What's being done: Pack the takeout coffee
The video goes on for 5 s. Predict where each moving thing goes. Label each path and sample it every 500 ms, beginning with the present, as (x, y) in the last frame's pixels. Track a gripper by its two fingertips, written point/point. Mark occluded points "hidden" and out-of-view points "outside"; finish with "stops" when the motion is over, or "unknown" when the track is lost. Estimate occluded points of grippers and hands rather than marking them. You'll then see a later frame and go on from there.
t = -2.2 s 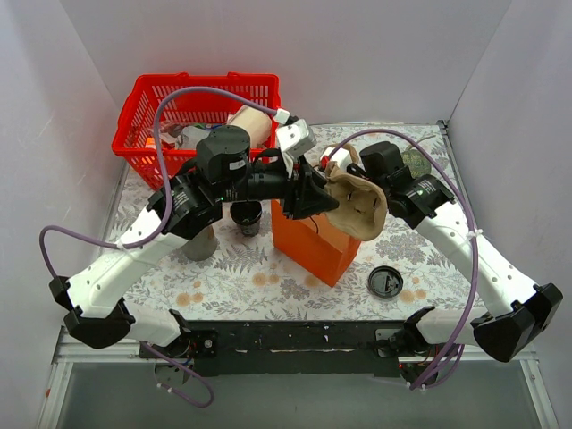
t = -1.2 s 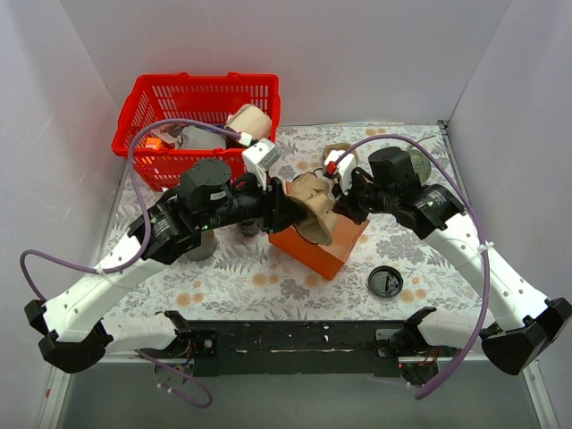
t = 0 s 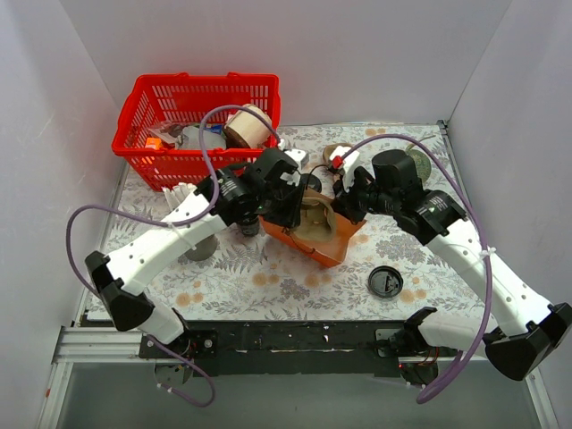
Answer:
orange paper bag: (315, 227) (315, 227) (305, 232) (299, 234) (298, 234) (297, 234) (295, 233) (296, 233) (300, 233) (304, 233) (307, 235)
brown pulp cup carrier: (313, 222) (313, 224) (309, 227) (306, 230) (305, 233) (305, 234) hidden hidden hidden hidden hidden
robot's left gripper: (291, 219)/(299, 221) (287, 223)/(300, 229) (287, 217)/(318, 229) (297, 200)/(332, 211) (252, 180)/(291, 181) (249, 191)/(284, 188) (252, 209)/(273, 208) (261, 207)/(263, 207) (264, 206)/(266, 205) (275, 209)/(276, 209) (275, 214)/(276, 214)
robot's right gripper: (329, 205)/(329, 205) (331, 206)/(331, 206) (336, 202)/(340, 200) (337, 198)/(348, 193) (335, 203)/(358, 193) (315, 210)/(327, 197) (300, 220)/(312, 210) (313, 221)/(328, 212) (320, 220)/(338, 212) (331, 211)/(351, 203) (332, 220)/(352, 211)

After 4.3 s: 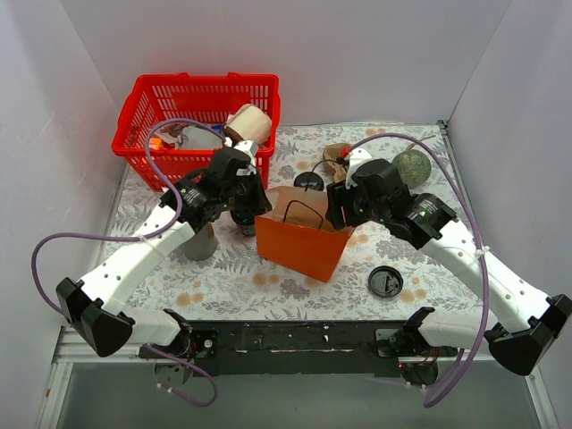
robot's right gripper: (327, 215)/(347, 207) (333, 222)/(353, 214) (326, 219)/(345, 208) (317, 231)/(332, 216) (303, 231)/(312, 216) (309, 222)/(311, 218) (310, 242)/(310, 242) (326, 261)/(326, 261) (321, 265)/(321, 265) (313, 246)/(313, 246) (318, 261)/(318, 261)

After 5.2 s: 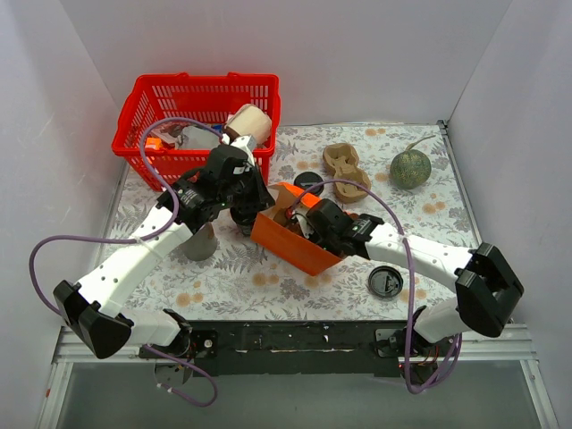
orange paper bag: (302, 228) (302, 227) (312, 226) (329, 215) (332, 220) (347, 239) (330, 226) (327, 229) (321, 237) (329, 221) (329, 225)
brown pulp cup carrier: (304, 231) (304, 230) (311, 230) (327, 217) (332, 222) (345, 235) (329, 229) (325, 228) (321, 232) (325, 224) (325, 227)
robot's left gripper: (274, 202)/(275, 202) (274, 201)/(276, 201) (271, 199)/(272, 199) (289, 187)/(290, 187) (295, 189)/(297, 189) (296, 194)/(297, 194) (284, 192)/(285, 192) (284, 193)/(286, 193) (284, 195)/(285, 195) stops
robot's right gripper: (315, 260)/(315, 260) (316, 257)/(316, 257) (308, 234)/(321, 222) (331, 218)/(351, 197) (316, 215)/(332, 192) (321, 246)/(330, 209) (312, 201)/(336, 197) (323, 224)/(344, 224) (294, 260)/(299, 254) (289, 261)/(285, 256) (347, 212)/(364, 191)

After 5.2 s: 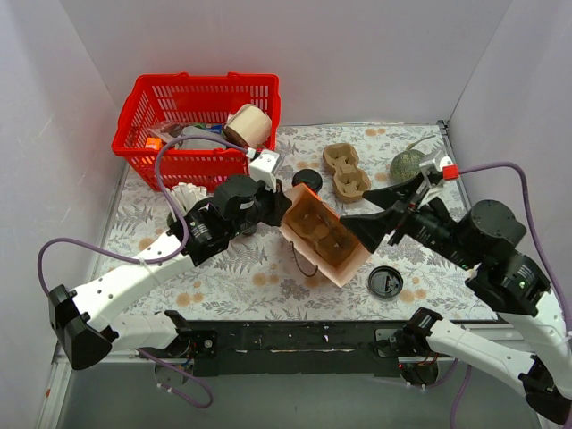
orange paper bag: (325, 234) (320, 240) (317, 242) (320, 234) (317, 235) (315, 243) (315, 244) (316, 244) (316, 244) (316, 243) (310, 240)
brown pulp cup carrier: (322, 232) (320, 233) (318, 232) (316, 231) hidden hidden (317, 248) (315, 250) (314, 252) (313, 251) (310, 247)
robot's left gripper: (291, 201)/(292, 201) (300, 201)/(301, 202) (305, 198)/(306, 199) (293, 189)/(295, 189) (277, 209)/(278, 209) (270, 223)/(271, 222) (259, 226)/(291, 213) (261, 218)/(295, 216) (262, 215)/(297, 214) (262, 220)/(297, 216) (261, 227)/(291, 221)
robot's right gripper: (340, 214)/(362, 192) (362, 203)/(393, 185) (357, 199)/(390, 181) (345, 202)/(378, 189) (358, 209)/(393, 208) (347, 243)/(374, 241) (356, 230)/(356, 230) (349, 218)/(366, 211) (332, 200)/(338, 196) (310, 235)/(311, 233) (310, 245)/(311, 243)

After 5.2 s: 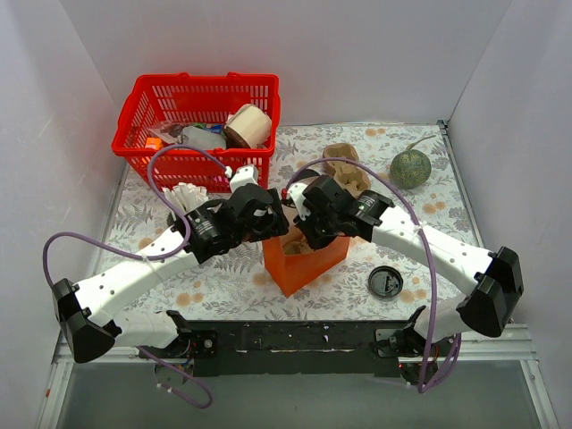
orange paper bag: (307, 238) (310, 233) (311, 233) (311, 233) (310, 231) (306, 229) (306, 230) (309, 233) (319, 239) stops
brown pulp cup carrier: (308, 245) (311, 240) (311, 240) (311, 240) (311, 240) (309, 238) (310, 237) (313, 238) (318, 243) stops
robot's left gripper: (263, 228)/(287, 222) (270, 226)/(284, 224) (274, 226)/(284, 224) (275, 225)/(284, 224) (276, 224)/(284, 223) (275, 224)/(283, 223) (275, 224)/(283, 223) (274, 223)/(282, 222) (285, 227)/(292, 229) (270, 209)/(302, 222) (268, 217)/(303, 220)
robot's right gripper: (310, 244)/(312, 242) (305, 241)/(306, 241) (310, 257)/(310, 257) (314, 256)/(314, 256) (315, 257)/(315, 257) (305, 239)/(308, 237) (310, 253)/(314, 250) (298, 212)/(314, 203) (319, 190)/(345, 176) (352, 189)/(382, 182) (336, 207)/(361, 192)

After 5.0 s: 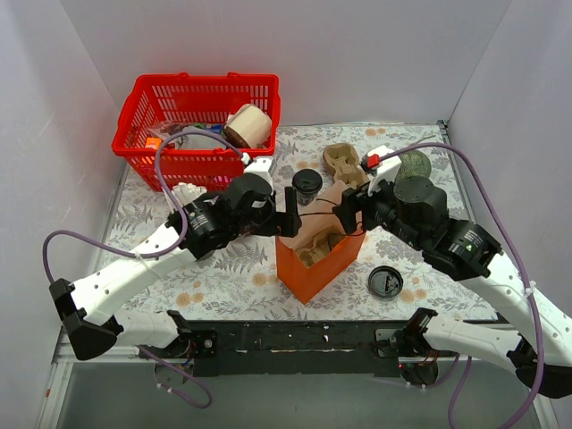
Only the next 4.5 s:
orange paper bag: (322, 241) (325, 235) (326, 234) (327, 237) (333, 241) stops
brown pulp cup carrier: (320, 246) (323, 242) (324, 240) (326, 241) (332, 244) (337, 244) (336, 243) hidden hidden hidden
robot's left gripper: (266, 219)/(301, 222) (294, 192)/(328, 204) (324, 176)/(328, 177) (324, 181)/(325, 181) (321, 185)/(322, 185) (319, 184)/(320, 185) (318, 184)/(319, 185) (318, 180)/(320, 181) stops
robot's right gripper: (334, 207)/(359, 192) (344, 209)/(368, 196) (336, 215)/(357, 202) (324, 215)/(329, 211) (333, 221)/(333, 220) (337, 236)/(337, 236) (343, 237)/(343, 237) (333, 254)/(333, 254) (335, 267)/(335, 267) (334, 272)/(334, 272)

